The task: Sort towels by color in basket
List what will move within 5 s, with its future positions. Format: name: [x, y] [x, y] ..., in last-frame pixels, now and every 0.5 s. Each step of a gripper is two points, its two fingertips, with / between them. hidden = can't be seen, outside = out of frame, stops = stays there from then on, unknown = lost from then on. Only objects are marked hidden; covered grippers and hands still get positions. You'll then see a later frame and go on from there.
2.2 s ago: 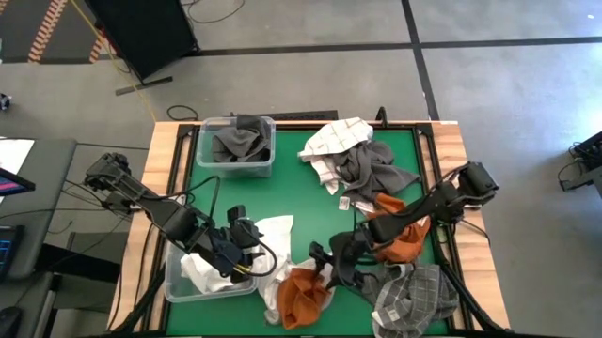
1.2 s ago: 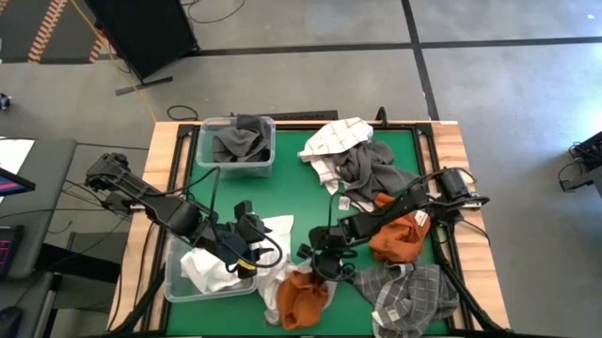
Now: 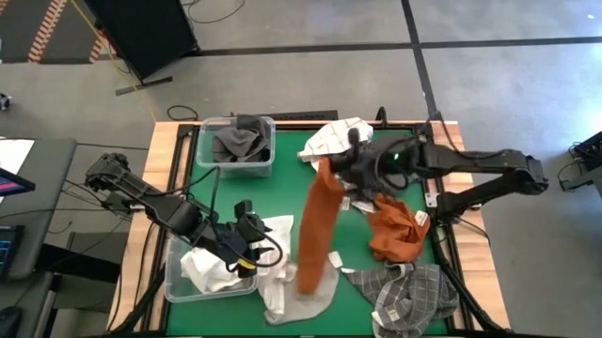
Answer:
orange towel: [318, 223] [320, 216] [318, 231] [317, 235] [314, 238] [307, 227] [302, 213] [286, 190] [264, 157] [245, 133] [246, 144]
robot's left gripper: [272, 232]/[273, 248] [272, 231]/[273, 247] [272, 231]/[273, 247] [272, 231]/[274, 247] [272, 231]/[273, 247] [272, 230]/[274, 246] [272, 230]/[274, 246] [270, 223]/[273, 238] [260, 210]/[267, 222] [245, 209]/[255, 218] [244, 211]/[255, 220]
robot's right gripper: [324, 167]/[324, 167] [322, 201]/[322, 201] [323, 223]/[318, 216] [322, 233]/[311, 214] [326, 251]/[314, 233] [316, 232]/[311, 223] [313, 213]/[312, 211] [295, 169]/[295, 166] [267, 130]/[267, 127] [253, 127]/[253, 125] [253, 141]/[252, 138]

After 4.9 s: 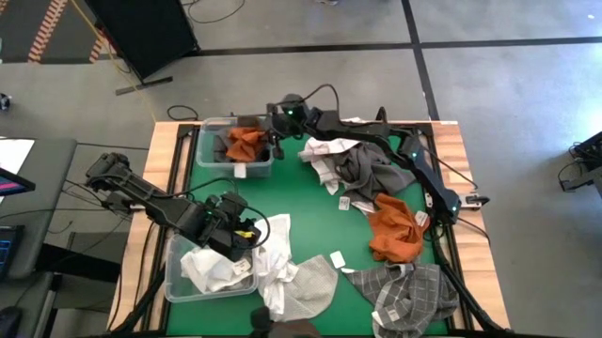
robot's left gripper: [244, 211]/[255, 220] [244, 211]/[254, 220] [245, 211]/[254, 220] [247, 205]/[256, 216] [267, 202]/[273, 216] [276, 193]/[280, 207] [287, 202]/[287, 216] [294, 213]/[294, 227] [296, 222]/[294, 237] stops
robot's right gripper: [252, 139]/[252, 137] [256, 148]/[254, 136] [263, 144]/[260, 126] [287, 140]/[283, 122] [330, 152]/[326, 135] [350, 173]/[350, 158] [364, 192]/[367, 178] [386, 224]/[390, 210] [393, 243]/[396, 225] [394, 253]/[397, 234] [391, 249]/[393, 232]

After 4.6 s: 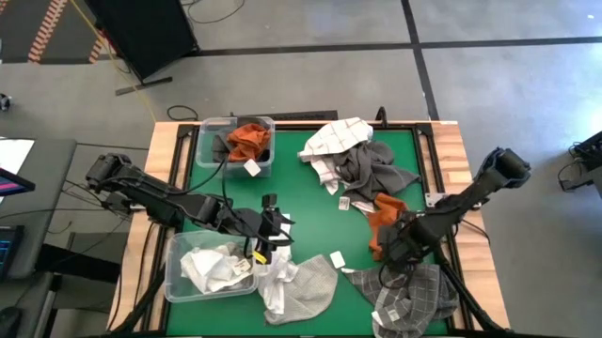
orange towel: [394, 228] [390, 224] [380, 219] [365, 214] [350, 209] [344, 206] [342, 203] [335, 201] [317, 193] [293, 167] [273, 146]
gray checkered towel: [406, 296] [406, 296] [402, 290] [394, 280] [386, 271] [383, 266] [382, 265] [381, 263] stops
robot's left gripper: [295, 225]/[294, 240] [295, 225]/[294, 240] [295, 225]/[294, 240] [293, 224]/[292, 239] [291, 221]/[291, 236] [290, 220]/[291, 235] [290, 220]/[291, 235] [290, 219]/[291, 234] [290, 219]/[291, 234] [276, 215]/[278, 228] [271, 209]/[275, 222]
robot's right gripper: [394, 251]/[397, 232] [389, 249]/[390, 235] [378, 242]/[378, 240] [351, 216]/[351, 214] [348, 220]/[347, 216] [349, 221]/[348, 216] [348, 216]/[346, 206] [343, 205]/[343, 204] [328, 187]/[328, 187] [304, 156]/[304, 156] [288, 130]/[288, 129]

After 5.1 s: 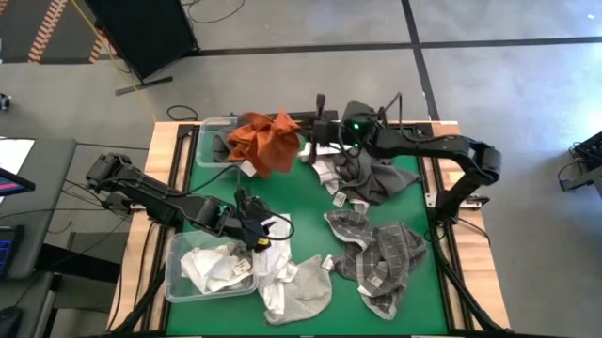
orange towel: [269, 142] [261, 134] [253, 126] [251, 127] [251, 130] [250, 133] [252, 137] [253, 143] [254, 146] [251, 150] [246, 155]
robot's left gripper: [270, 209]/[275, 222] [266, 209]/[272, 221] [247, 204]/[256, 214] [238, 182]/[248, 192] [231, 157]/[241, 168] [234, 136]/[242, 148] [246, 126]/[252, 139] [255, 128]/[259, 144] [258, 139]/[259, 147] [247, 149]/[247, 150] [238, 163]/[238, 163]
robot's right gripper: [283, 124]/[284, 124] [260, 104]/[260, 103] [261, 106]/[261, 106] [262, 119]/[262, 118] [264, 123]/[263, 122] [263, 139]/[262, 138] [264, 141]/[264, 139] [264, 148]/[263, 146] [266, 144]/[266, 142] [271, 142]/[271, 140] [283, 148]/[279, 135]

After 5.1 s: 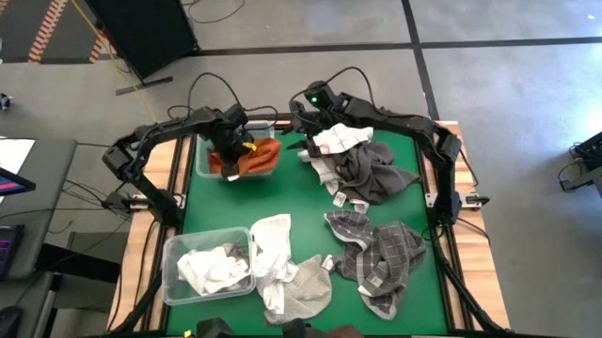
orange towel: [245, 156] [249, 143] [254, 139] [253, 140] [253, 140] [252, 141] [251, 142] [249, 139] [239, 143] stops
robot's left gripper: [237, 165]/[237, 166] [240, 144]/[241, 148] [236, 130]/[238, 138] [249, 134]/[250, 149] [266, 141]/[266, 159] [268, 141]/[269, 159] [263, 150]/[263, 153] [259, 140]/[259, 140] [231, 146]/[232, 146] [234, 154]/[234, 154] [233, 151]/[236, 156]
robot's right gripper: [286, 148]/[282, 134] [293, 148]/[289, 134] [298, 147]/[293, 133] [294, 150]/[289, 136] [292, 149]/[288, 135] [296, 151]/[291, 138] [297, 152]/[293, 139] [306, 145]/[303, 133] [313, 144]/[312, 132] stops

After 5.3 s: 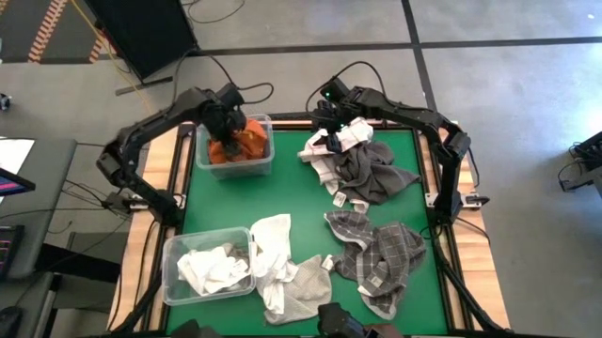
robot's left gripper: [230, 142]/[235, 150] [228, 132]/[233, 141] [270, 153]/[271, 164] [293, 189]/[291, 201] [302, 207]/[299, 220] [299, 230]/[294, 242] [297, 241]/[291, 254] [284, 254]/[277, 266] [257, 244]/[251, 258] [239, 237]/[235, 251] [238, 239]/[234, 253]
robot's right gripper: [313, 145]/[311, 133] [318, 143]/[316, 131] [341, 140]/[340, 129] [349, 139]/[348, 130] [338, 155]/[336, 144] [337, 179]/[333, 169] [343, 228]/[337, 217] [334, 274]/[325, 262] [294, 285]/[285, 269] [276, 265]/[271, 248] [274, 275]/[267, 250]

